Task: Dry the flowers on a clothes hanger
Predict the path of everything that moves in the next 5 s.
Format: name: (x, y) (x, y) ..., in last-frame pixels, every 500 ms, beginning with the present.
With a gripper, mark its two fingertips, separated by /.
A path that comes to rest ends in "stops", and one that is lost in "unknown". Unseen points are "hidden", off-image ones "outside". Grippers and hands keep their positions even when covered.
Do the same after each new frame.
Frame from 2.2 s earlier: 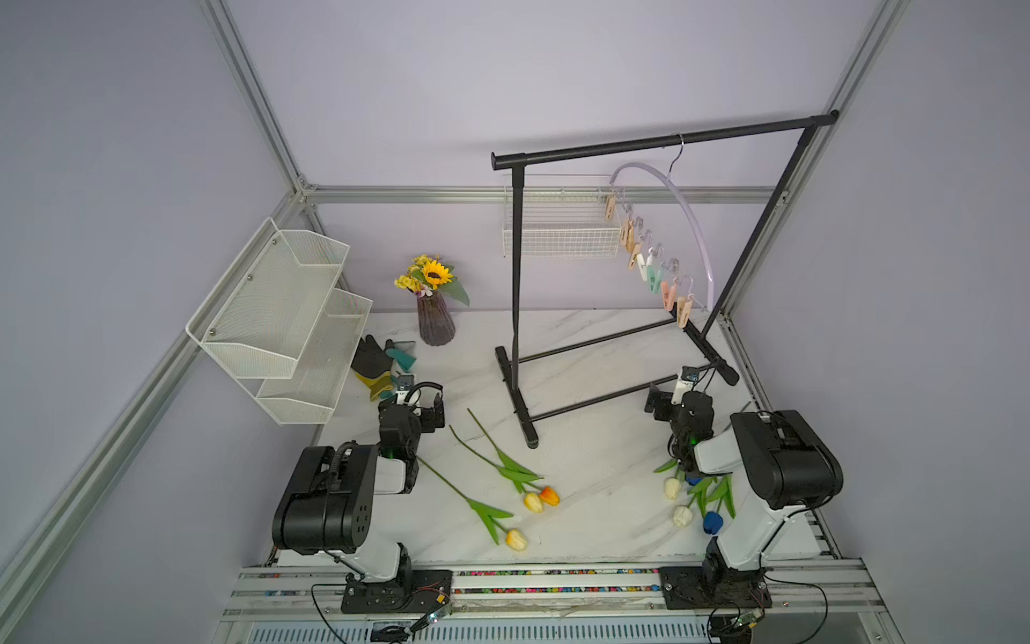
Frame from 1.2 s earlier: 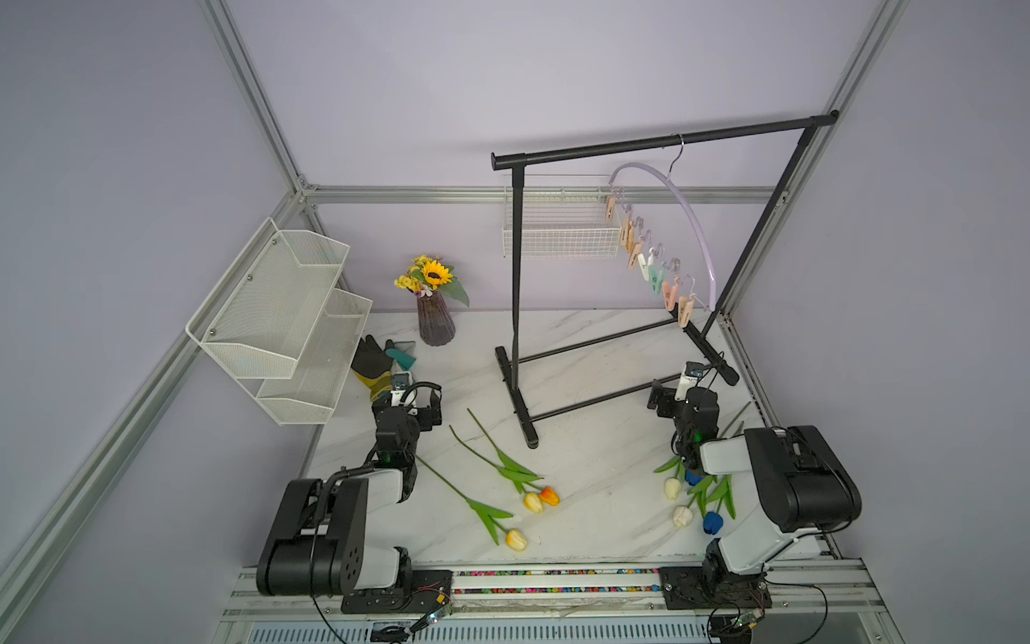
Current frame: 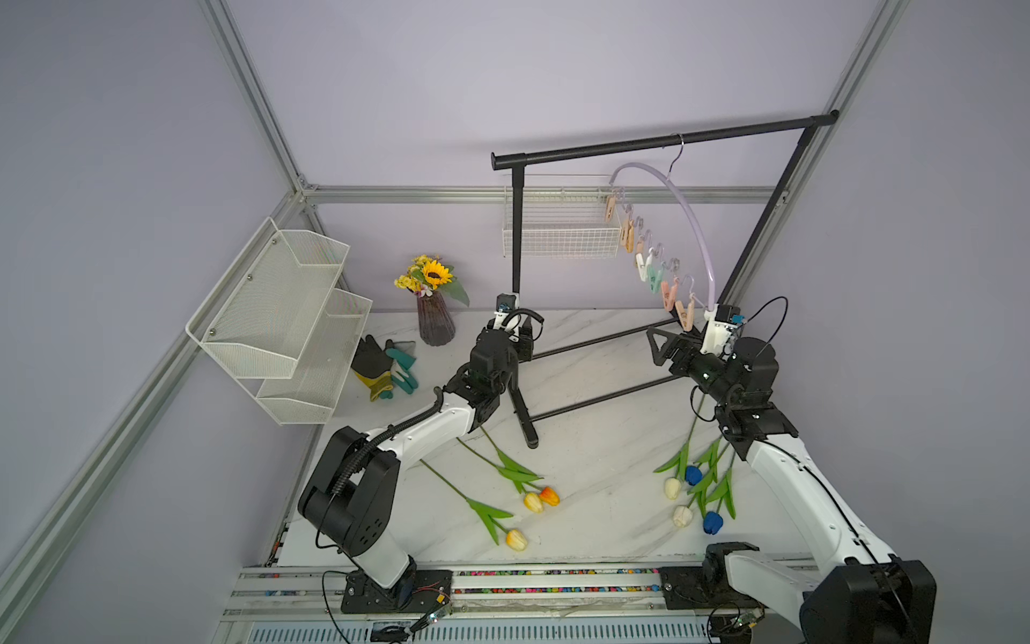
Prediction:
black clothes rack: (644, 270) (631, 270) (610, 271) (586, 275) (580, 277) (579, 279) (576, 279) (572, 280) (576, 282) stops
lilac hanger with clothespins: (661, 240) (653, 239) (620, 237) (584, 235) (582, 239) (583, 242) (574, 242) (568, 241) (568, 245) (570, 249) (575, 252)
orange tulip: (515, 462) (515, 462) (510, 465) (505, 468) (504, 469) (504, 469) (501, 466) (494, 461) stops
robot's left gripper: (509, 314)/(530, 318) (506, 309)/(514, 310) (479, 306)/(484, 308) (454, 311)/(459, 313) (442, 312)/(448, 313) (442, 312)/(448, 313) (440, 312)/(454, 317) (433, 308)/(457, 314) (436, 308)/(460, 313) (432, 313)/(463, 318) (409, 309)/(451, 310)
robot's right gripper: (650, 330)/(680, 336) (650, 329)/(679, 335) (648, 330)/(676, 336) (646, 333)/(676, 336) (669, 329)/(699, 337) (673, 310)/(702, 313) (666, 305)/(687, 300) (666, 307)/(685, 300) (671, 310)/(693, 302) (686, 312)/(714, 307) (691, 327)/(716, 327)

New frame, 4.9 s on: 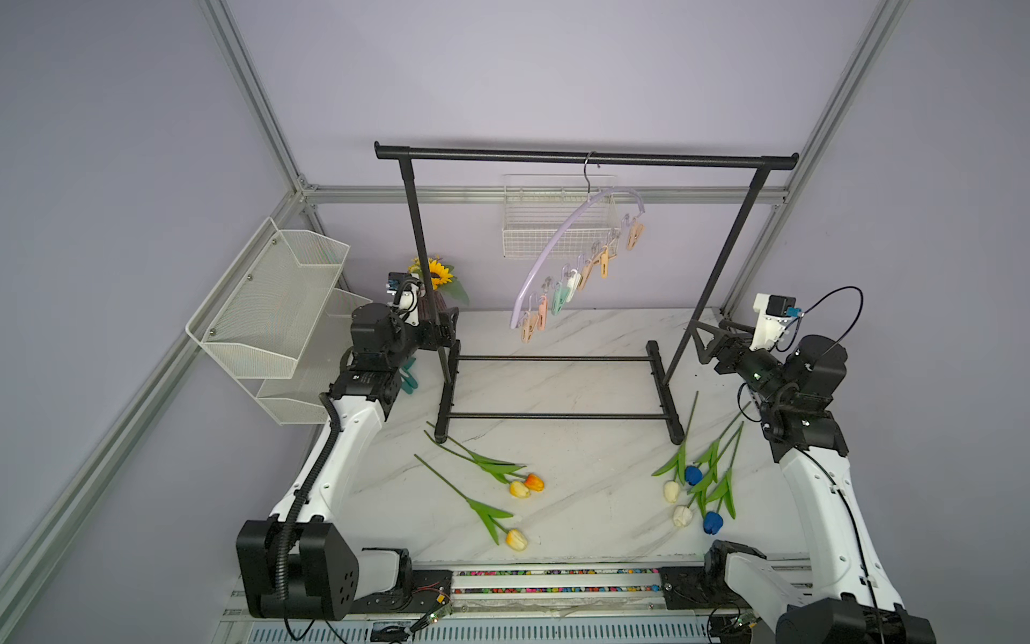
yellow tulip with curved stem: (483, 465) (483, 465) (483, 465) (483, 465) (483, 465) (484, 465) (485, 464) (486, 464) (486, 468) (491, 475) (503, 479)
robot's left gripper: (417, 307)/(458, 311) (399, 352)/(439, 340) (412, 403)/(443, 387) (424, 419)/(446, 408) (428, 422)/(449, 412) (427, 424)/(449, 413) (425, 426)/(448, 416) (424, 428)/(447, 417) (442, 365)/(469, 356) (441, 345)/(470, 337) (437, 345)/(466, 336)
robot's right gripper: (693, 323)/(721, 323) (619, 359)/(633, 359) (501, 449)/(512, 443) (467, 449)/(477, 443) (461, 454)/(469, 448) (465, 450)/(470, 446) (466, 449)/(468, 448) (467, 449)/(468, 448) (466, 458)/(467, 457) (472, 464)/(473, 463) (490, 465)/(491, 464)

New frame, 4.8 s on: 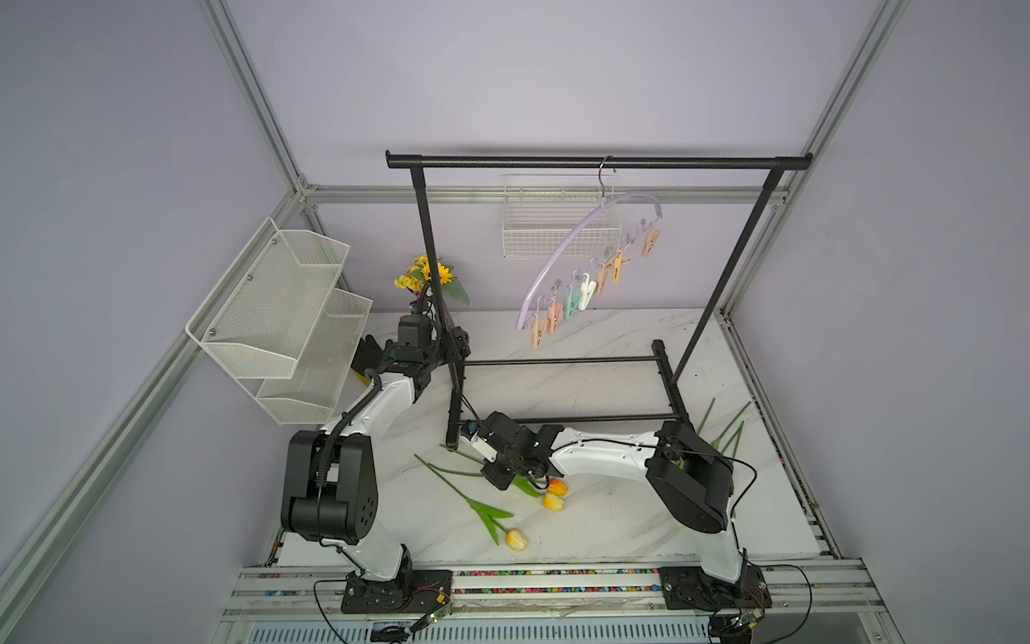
orange tulip: (512, 464) (513, 451) (528, 419) (527, 409) (521, 413) (517, 408) (506, 382) (515, 387) (520, 397) (525, 416) (535, 433)
yellow tulip with curved stem: (502, 483) (504, 472) (512, 456) (506, 459) (500, 465) (492, 460) (493, 446) (502, 446) (507, 453) (520, 484) (531, 503)
robot's left gripper: (438, 345)/(467, 336) (436, 344)/(467, 335) (433, 335)/(468, 326) (462, 363)/(492, 361) (479, 363)/(502, 367) (502, 359)/(503, 360) (496, 331)/(497, 331) (504, 332)/(505, 332) (513, 340)/(514, 340) (501, 383)/(519, 388) (503, 412)/(526, 417)
robot's right gripper: (487, 466)/(488, 465) (488, 447)/(489, 446) (499, 407)/(500, 406) (510, 393)/(511, 393) (512, 396)/(513, 396) (510, 399)/(511, 398) (507, 402)/(518, 391) (506, 401)/(519, 387) (510, 384)/(513, 380) (515, 393)/(517, 392) (524, 418)/(525, 416)

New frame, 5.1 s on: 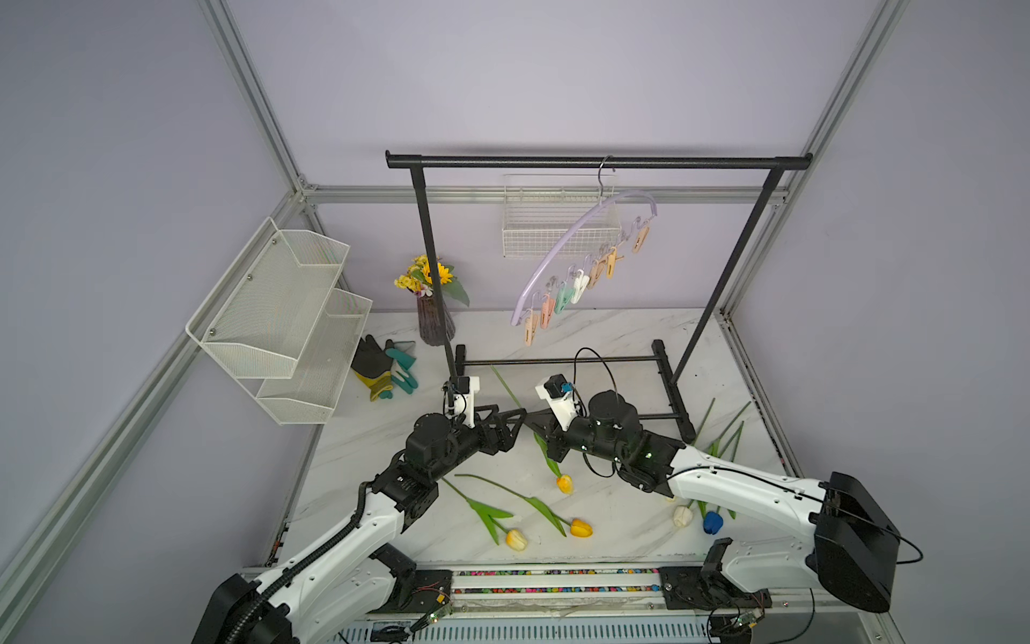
lilac hanger with clothespins: (583, 254) (584, 254) (586, 258) (587, 259) (592, 261) (601, 263) stops
orange tulip: (538, 436) (562, 404) (608, 393) (627, 330) (620, 279) (608, 261) (594, 258) (580, 256) (571, 254) (565, 254) (565, 248)
robot's left gripper: (500, 411)/(527, 416) (497, 388)/(530, 404) (488, 321)/(517, 333) (493, 276)/(523, 288) (540, 271)/(564, 291) (559, 275)/(582, 305) (503, 241)/(535, 257) (511, 249)/(539, 260) (519, 247)/(543, 257) (543, 254)/(562, 264) (540, 256)/(558, 266)
robot's right gripper: (525, 417)/(526, 415) (553, 386)/(555, 384) (605, 374)/(607, 373) (640, 308)/(642, 309) (622, 251)/(623, 251) (613, 234)/(615, 234) (591, 228)/(592, 228) (580, 227)/(582, 226) (567, 230)/(568, 230) stops

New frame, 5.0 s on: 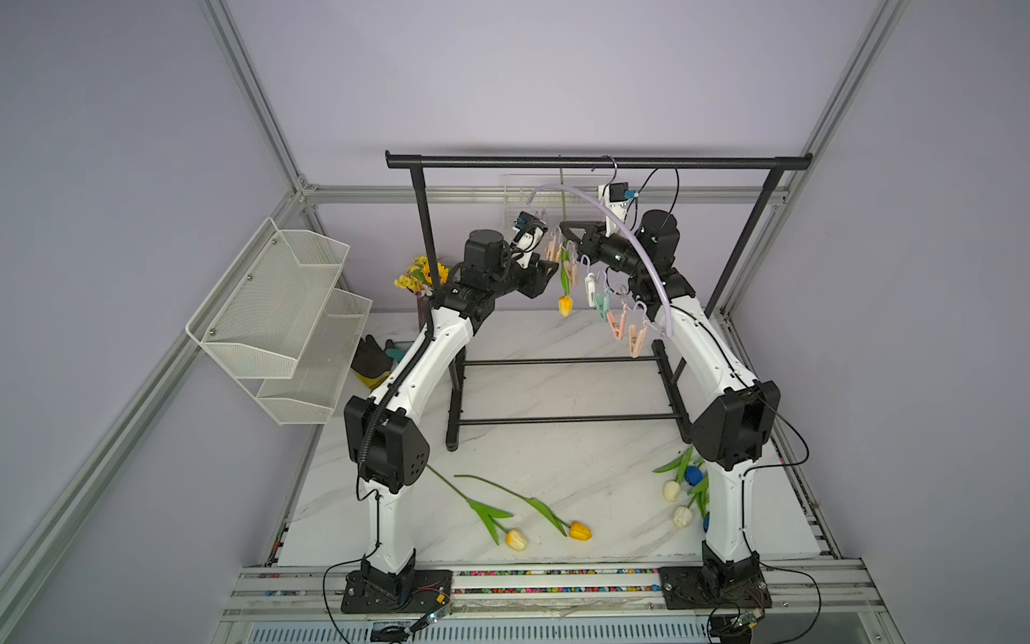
robot's left gripper: (540, 256)/(558, 266) (538, 254)/(552, 261) (529, 242)/(546, 252) (536, 250)/(556, 263) (544, 262)/(554, 269) (537, 255)/(545, 261) (529, 248)/(537, 255) (525, 243)/(552, 257) (524, 234)/(549, 242) (534, 236)/(558, 246) (540, 237)/(562, 247)

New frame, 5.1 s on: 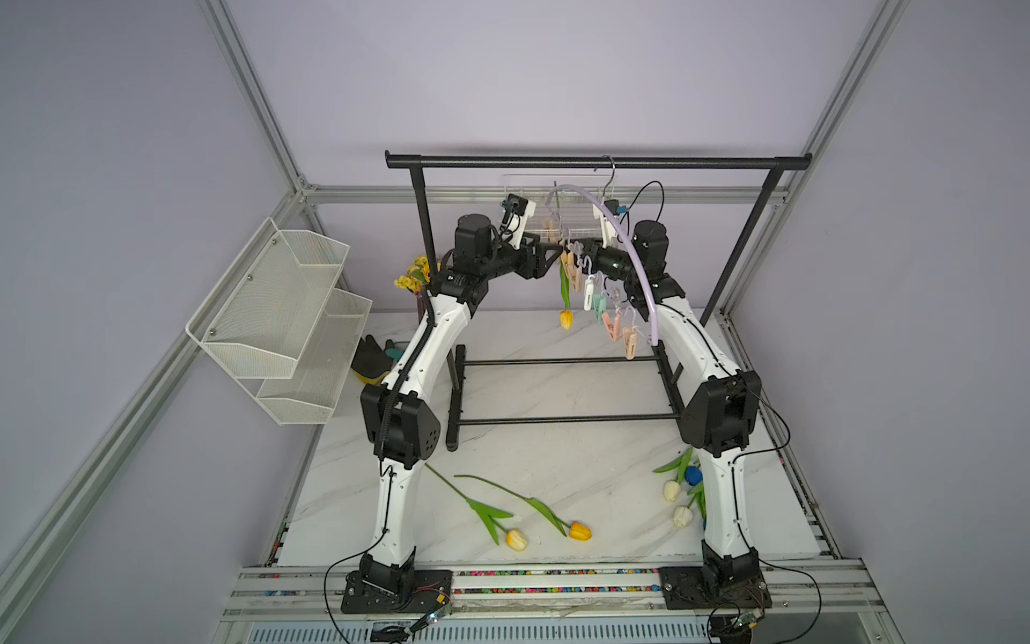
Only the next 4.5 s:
orange tulip: (563, 266) (562, 266) (560, 264) (561, 261) (557, 264) (554, 267) (554, 266) (559, 270) (574, 266) (599, 259)
robot's right gripper: (559, 243)/(560, 243) (557, 243)/(558, 243) (556, 241)/(556, 241) (556, 237)/(557, 237) (550, 243)/(550, 243) (547, 245)/(548, 244) (547, 244)/(548, 244) (553, 247)/(554, 247) (569, 245)/(570, 245) (599, 244)/(600, 244)

